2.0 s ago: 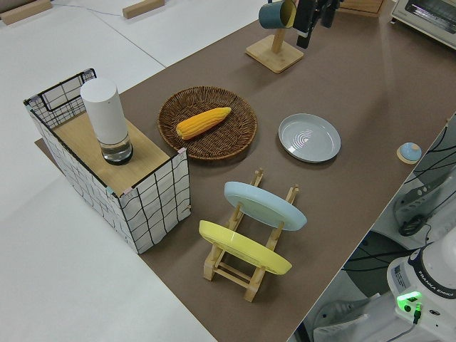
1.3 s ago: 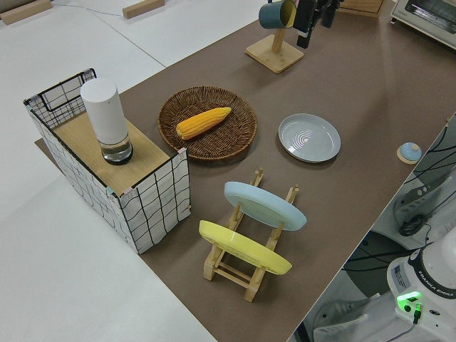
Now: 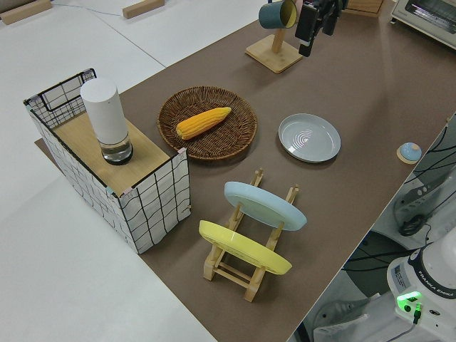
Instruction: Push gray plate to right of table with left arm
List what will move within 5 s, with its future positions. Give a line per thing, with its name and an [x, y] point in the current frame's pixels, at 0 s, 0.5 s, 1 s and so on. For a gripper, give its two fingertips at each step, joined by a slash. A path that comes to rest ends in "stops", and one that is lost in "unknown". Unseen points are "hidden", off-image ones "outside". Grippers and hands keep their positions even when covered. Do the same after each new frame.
black robot gripper: [304, 55]/[328, 33] [300, 67]/[322, 45] [295, 78]/[317, 57] [291, 91]/[311, 69] [289, 114]/[309, 92] [288, 132]/[307, 111] [288, 149]/[305, 128] [291, 162]/[307, 141] [294, 164]/[307, 148] [297, 161]/[304, 152] [302, 157]/[305, 152]

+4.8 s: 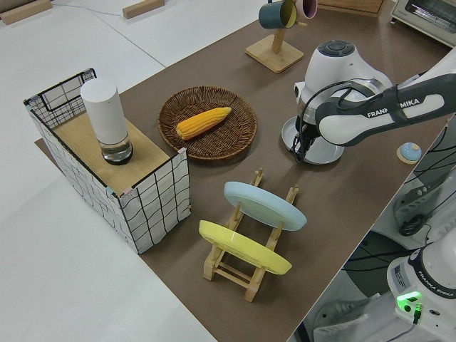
gray plate: [313, 140] [320, 133] [327, 127] [335, 121] [344, 113] [352, 105] [360, 98] [366, 92] [372, 87] [378, 84] [381, 81]
black robot gripper: [299, 160]/[301, 155] [307, 153]/[310, 148] [316, 146]/[318, 141] [325, 139]/[327, 135] [335, 131]/[337, 127] [346, 123]/[348, 119] [355, 115]/[357, 112] [361, 109]/[363, 106] [368, 104]/[370, 100] [374, 100]/[376, 97] [376, 98]/[378, 94]

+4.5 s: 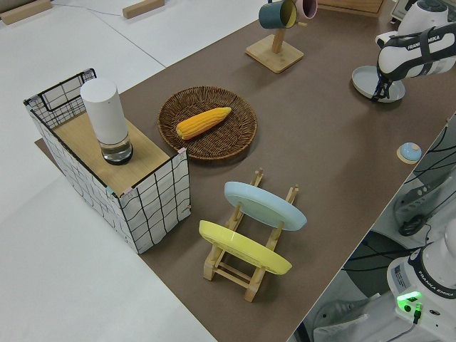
black robot gripper: [374, 100]/[376, 97] [376, 98]/[378, 94] [376, 98]/[380, 91] [376, 99]/[383, 88] [376, 100]/[385, 84] [361, 95]/[373, 78] [342, 89]/[356, 71] [322, 88]/[338, 69] [302, 87]/[320, 68] [300, 71]/[319, 52] [301, 58]/[320, 38]

